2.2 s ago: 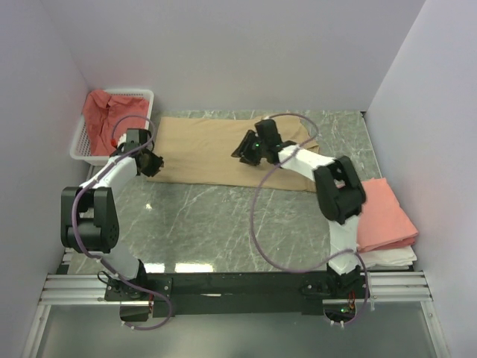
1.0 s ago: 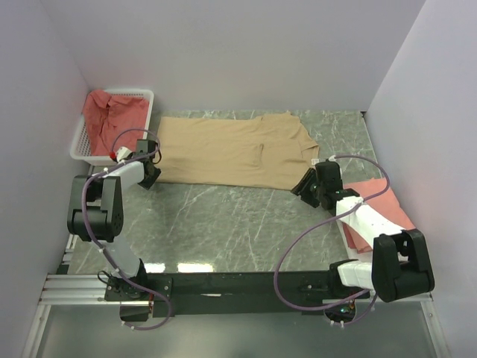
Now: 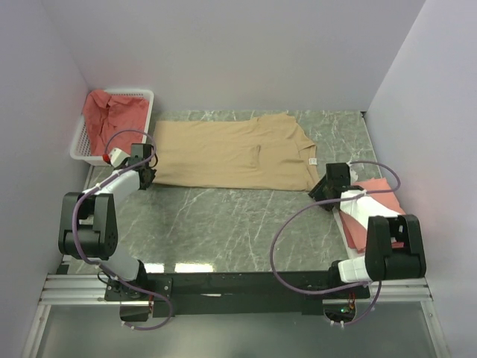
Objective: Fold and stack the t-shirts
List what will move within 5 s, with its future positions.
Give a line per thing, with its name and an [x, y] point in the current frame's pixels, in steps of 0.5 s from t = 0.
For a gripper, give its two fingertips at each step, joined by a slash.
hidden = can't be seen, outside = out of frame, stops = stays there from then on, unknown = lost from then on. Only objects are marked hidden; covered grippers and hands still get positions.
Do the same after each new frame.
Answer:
tan t-shirt: [232, 154] [232, 154] [232, 153] [230, 155] [229, 157] [229, 157] [230, 161] [230, 174] [227, 187] [226, 192] [225, 192]
robot's left gripper: [146, 179]/[146, 179] [145, 181]/[145, 181] [144, 181]/[144, 181] [142, 182]/[142, 182] [141, 184]/[141, 184] [141, 184]/[141, 184] [142, 187]/[142, 187] [137, 208]/[137, 208] [130, 218]/[130, 218] [124, 217]/[129, 205] [146, 166]/[152, 159]
robot's right gripper: [311, 196]/[319, 203] [311, 183]/[317, 188] [316, 181]/[316, 181] [322, 180]/[323, 181] [315, 191]/[320, 196] [312, 192]/[313, 193] [323, 186]/[323, 186] [323, 201]/[323, 201] [321, 217]/[321, 217] [313, 214]/[327, 228] [292, 155]/[307, 165]

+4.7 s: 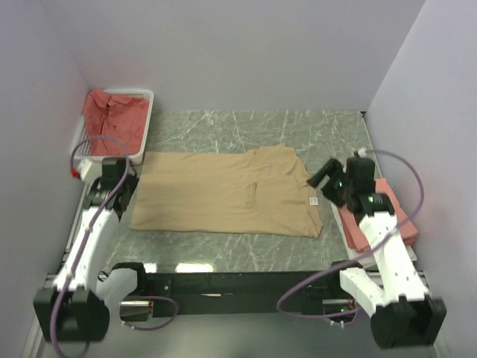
robot's left gripper: [126, 189]/[131, 179] [152, 151]/[158, 145] [154, 148]/[160, 143] [149, 149]/[154, 146] [151, 153]/[156, 150] [154, 152]/[154, 152] [153, 153]/[153, 153] [150, 148]/[153, 145] [155, 155]/[160, 152] [157, 154]/[157, 154] [157, 150]/[157, 150]
robot's right gripper: [307, 182]/[323, 194] [286, 153]/[301, 162] [281, 151]/[296, 159] [278, 155]/[293, 162] [276, 154]/[291, 162] [276, 154]/[290, 162] [277, 153]/[291, 160] [278, 152]/[293, 159] [279, 152]/[293, 160] [280, 152]/[294, 159] [284, 149]/[299, 157]

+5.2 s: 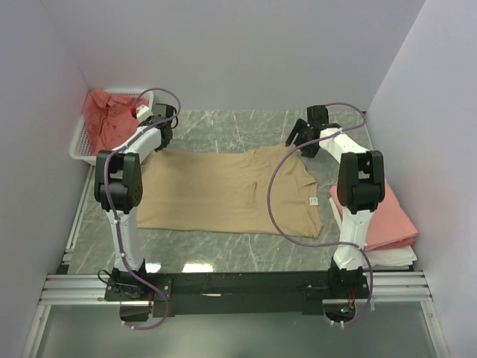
tan t-shirt: [225, 192] [225, 192] [225, 192] [225, 192] [225, 192] [226, 190] [226, 189] [225, 193] [224, 198] [224, 202] [225, 204]
robot's left gripper: [158, 146]/[158, 146] [159, 147]/[159, 147] [159, 147]/[159, 147] [159, 147]/[159, 147] [159, 147]/[159, 147] [159, 147]/[159, 147] [156, 148]/[156, 148] [152, 150]/[152, 150] [150, 159]/[150, 159] [147, 166]/[147, 166] [147, 177]/[147, 177]
robot's right gripper: [287, 146]/[301, 154] [286, 145]/[298, 153] [284, 138]/[293, 145] [277, 140]/[285, 145] [281, 144]/[281, 144] [286, 133]/[286, 133] [291, 130]/[291, 130] [299, 146]/[299, 146] [305, 165]/[305, 165] [305, 183]/[305, 183] [302, 191]/[302, 191]

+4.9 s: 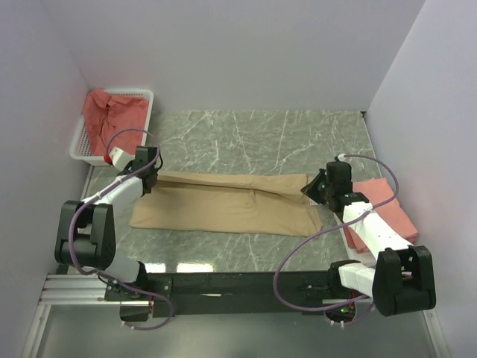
robot's left gripper: [147, 175]/[147, 175] [144, 187]/[145, 185] [146, 175]/[147, 173] [166, 173]/[167, 172] [169, 173]/[170, 172] [170, 175]/[171, 174] stops
robot's right gripper: [303, 190]/[303, 190] [301, 195]/[301, 195] [298, 180]/[307, 186] [270, 187]/[282, 190] [260, 195]/[272, 198] [254, 207]/[265, 210] [261, 194]/[273, 197] [277, 204]/[278, 204] [274, 214]/[275, 214] [271, 223]/[272, 223] [270, 206]/[270, 206]

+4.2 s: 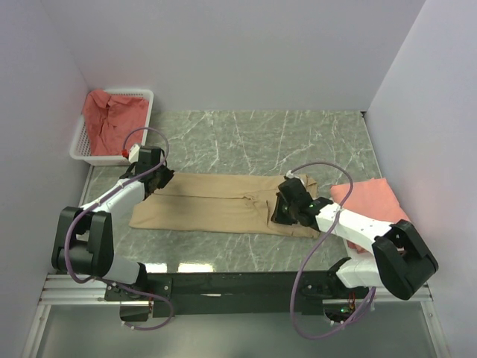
robot's left gripper: [171, 176]/[171, 175] [171, 175]/[172, 174] [161, 182]/[163, 179] [146, 190]/[149, 186] [141, 190]/[143, 185] [136, 192]/[138, 187] [136, 188]/[136, 188] [136, 186]/[136, 186] stops
robot's right gripper: [272, 219]/[272, 219] [273, 214]/[274, 214] [260, 209]/[260, 209] [250, 204]/[250, 204] [239, 197]/[246, 198] [238, 198]/[246, 199] [238, 197]/[247, 198] [241, 197]/[249, 198] [250, 195]/[256, 195] [249, 198]/[254, 197] [254, 197]/[254, 197]

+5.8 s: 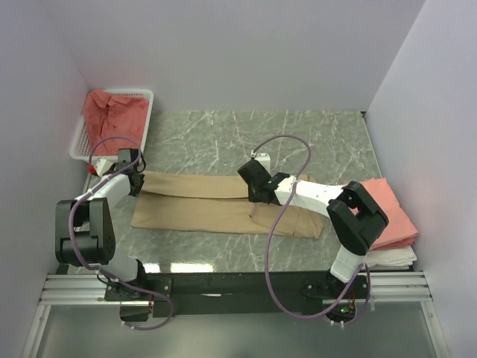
tan t-shirt: [227, 204] [227, 204] [227, 204] [227, 204] [227, 204] [227, 204] [227, 205] [228, 206] [224, 206] [247, 203] [245, 203]
robot's left gripper: [135, 187]/[135, 187] [136, 191]/[136, 191] [136, 191]/[136, 190] [135, 185]/[135, 184] [143, 193]/[143, 193] [149, 184]/[152, 179] [193, 206]/[198, 204] [205, 213]/[209, 212] [222, 224]/[226, 222] [256, 217]/[261, 215] [218, 221]/[222, 220]
robot's right gripper: [256, 195]/[256, 195] [255, 198]/[255, 198] [246, 198]/[255, 198] [248, 198]/[249, 198] [244, 208]/[245, 208] [255, 183]/[265, 185] [273, 205]/[288, 210] [267, 200]/[281, 205] [255, 171]/[270, 172] [259, 148]/[275, 149] [265, 156]/[280, 160]

